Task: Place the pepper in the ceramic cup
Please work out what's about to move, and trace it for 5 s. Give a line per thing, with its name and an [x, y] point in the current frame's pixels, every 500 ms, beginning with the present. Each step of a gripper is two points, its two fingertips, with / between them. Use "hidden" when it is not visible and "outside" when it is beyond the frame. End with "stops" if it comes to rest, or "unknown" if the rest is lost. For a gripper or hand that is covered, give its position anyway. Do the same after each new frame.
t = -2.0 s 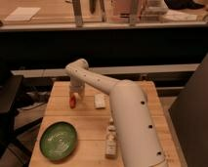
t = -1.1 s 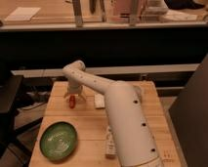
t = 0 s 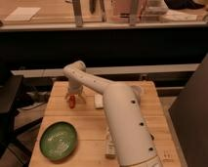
red pepper: [72, 101] [72, 101] [76, 103] [78, 102] [78, 101] [77, 99] [76, 99] [75, 99] stops
robot's right gripper: [82, 103]/[66, 101] [81, 103]/[67, 101] [79, 102]/[71, 101] [79, 100]/[74, 99] [79, 98]/[76, 98] [78, 98]/[75, 97] [76, 97]/[75, 97] [75, 97]/[73, 97] stops

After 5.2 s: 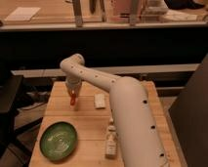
red pepper: [73, 99] [74, 99] [75, 98] [76, 98] [77, 98] [78, 98] [79, 98] [80, 98] [82, 98] [86, 97] [91, 97]
robot's right gripper: [74, 98]/[72, 98] [74, 98]/[73, 97] [75, 98]/[74, 97] [76, 97]/[75, 97] [77, 98]/[76, 97] [78, 98]/[77, 97] [79, 97]/[77, 97] [81, 97]/[79, 97] [82, 97]/[81, 96] [85, 96]/[84, 96] [94, 95]/[92, 95]

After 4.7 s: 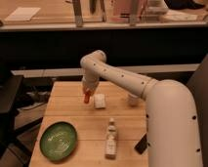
red pepper: [87, 97] [94, 96] [101, 95] [108, 93] [118, 91] [125, 89] [129, 89] [131, 89] [132, 89] stops
robot's right gripper: [88, 96]/[86, 95] [95, 95]/[93, 95] [103, 94]/[101, 93] [110, 92]/[108, 91] [119, 90]/[118, 89] [125, 88]/[124, 87] [130, 88]/[129, 87] [132, 88]/[131, 87] [133, 87]/[132, 86] stops

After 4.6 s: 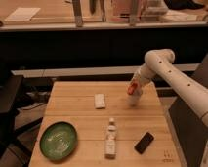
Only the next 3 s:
robot's right gripper: [134, 87]/[132, 86] [135, 88]/[132, 86] [136, 89]/[131, 86] [137, 89]/[130, 85] [138, 90]/[129, 84] [138, 90]/[130, 84] [141, 92]/[127, 82]

